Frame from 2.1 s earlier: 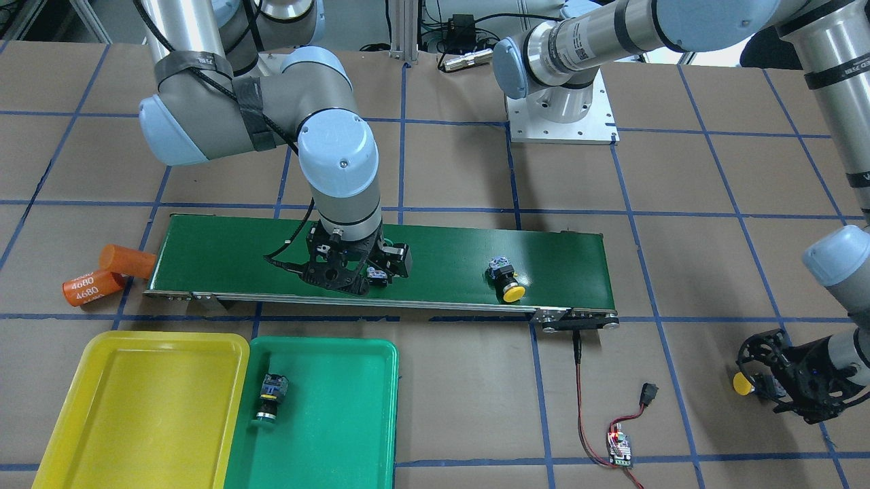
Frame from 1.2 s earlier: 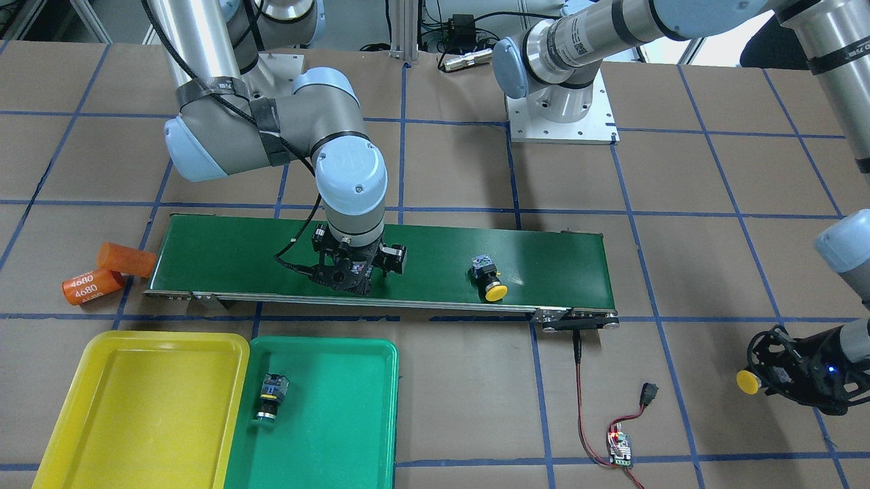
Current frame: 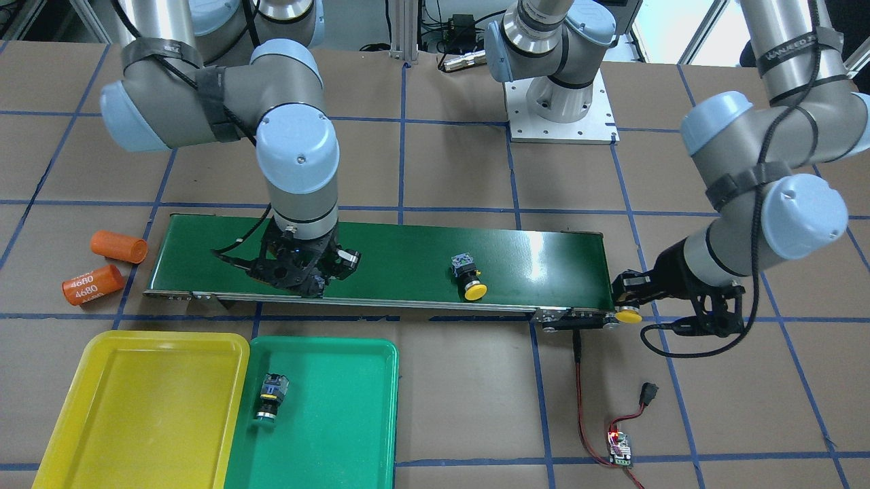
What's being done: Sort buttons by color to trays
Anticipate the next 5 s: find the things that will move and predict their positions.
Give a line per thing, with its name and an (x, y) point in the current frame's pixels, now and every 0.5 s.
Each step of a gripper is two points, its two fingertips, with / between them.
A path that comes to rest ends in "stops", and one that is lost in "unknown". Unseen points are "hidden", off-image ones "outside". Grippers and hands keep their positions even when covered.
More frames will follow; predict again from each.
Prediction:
yellow push button: (468, 277) (457, 277) (447, 276) (436, 276) (427, 275) (418, 275) (408, 274) (395, 273) (384, 273) (369, 275) (343, 282)
yellow push button: (629, 302) (603, 291) (577, 280) (551, 269) (541, 269) (532, 269) (522, 269) (510, 268) (498, 268) (487, 267) (478, 267)
robot's left gripper: (615, 286)/(594, 290) (576, 265)/(557, 272) (572, 266)/(546, 275) (590, 255)/(542, 265) (598, 212)/(537, 214) (616, 194)/(553, 196) (624, 189)/(561, 191) (632, 187)/(569, 190) stops
robot's right gripper: (303, 297)/(280, 290) (289, 361)/(266, 354) (299, 399)/(275, 394) (309, 401)/(278, 394) (311, 355)/(253, 343) (304, 257)/(244, 243) (356, 243)/(300, 236) (390, 245)/(337, 242) (393, 252)/(343, 249) (393, 263)/(344, 260) (379, 274)/(348, 272)

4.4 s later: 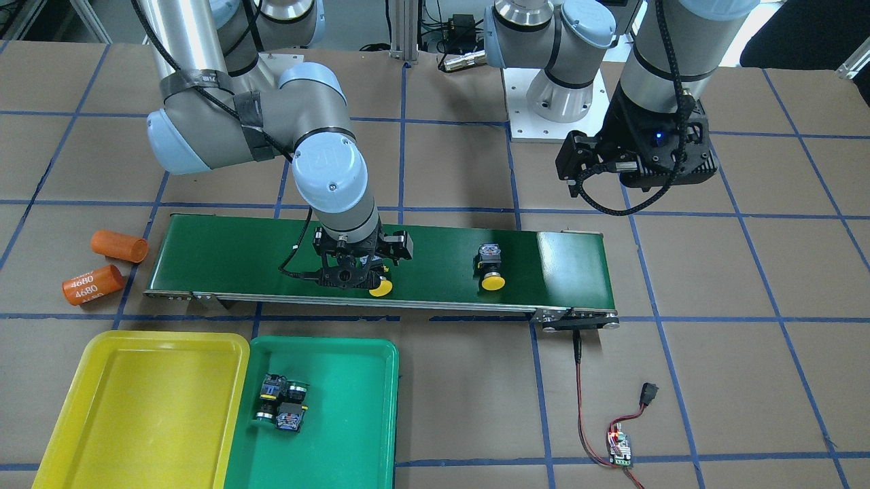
yellow push button: (375, 273) (349, 280) (323, 287) (269, 311) (191, 348) (113, 385) (98, 393) stops
yellow push button: (489, 268) (480, 267) (471, 266) (461, 266) (453, 265) (444, 265) (434, 265) (425, 265) (416, 265) (406, 264) (397, 263)
robot's right gripper: (393, 258)/(344, 255) (385, 273)/(345, 270) (362, 278)/(339, 276) (235, 325)/(210, 317) (129, 376)/(105, 366) (106, 395)/(82, 387) (110, 393)/(60, 374) (125, 300)/(66, 280) (237, 221)/(181, 205) (315, 218)/(261, 210) (361, 238)/(308, 233)

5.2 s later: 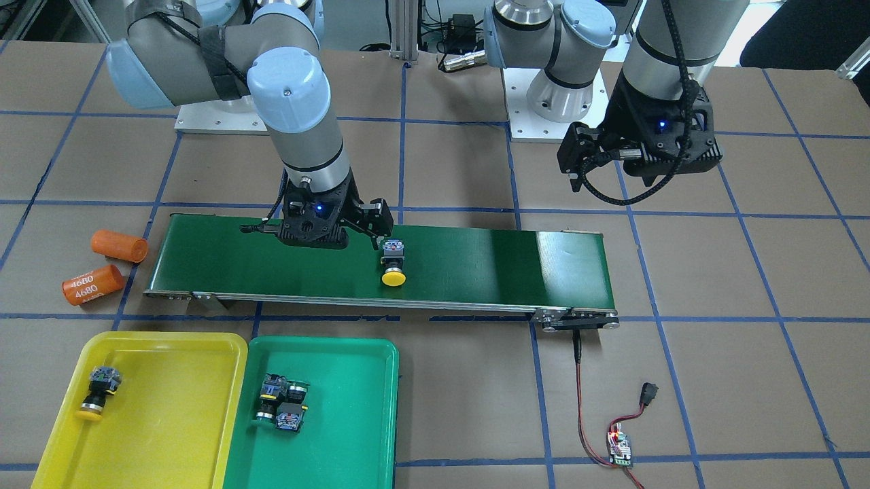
yellow push button: (393, 262) (384, 262) (374, 262) (362, 261) (305, 276) (193, 310) (138, 346) (134, 383) (131, 387) stops
robot's right gripper: (373, 244)/(320, 240) (396, 255)/(345, 254) (396, 265)/(347, 262) (375, 268)/(344, 265) (345, 271)/(327, 269) (220, 313)/(199, 307) (129, 363)/(107, 358) (129, 388)/(106, 383) (143, 362)/(86, 351) (169, 231)/(105, 222) (215, 121)/(148, 117)

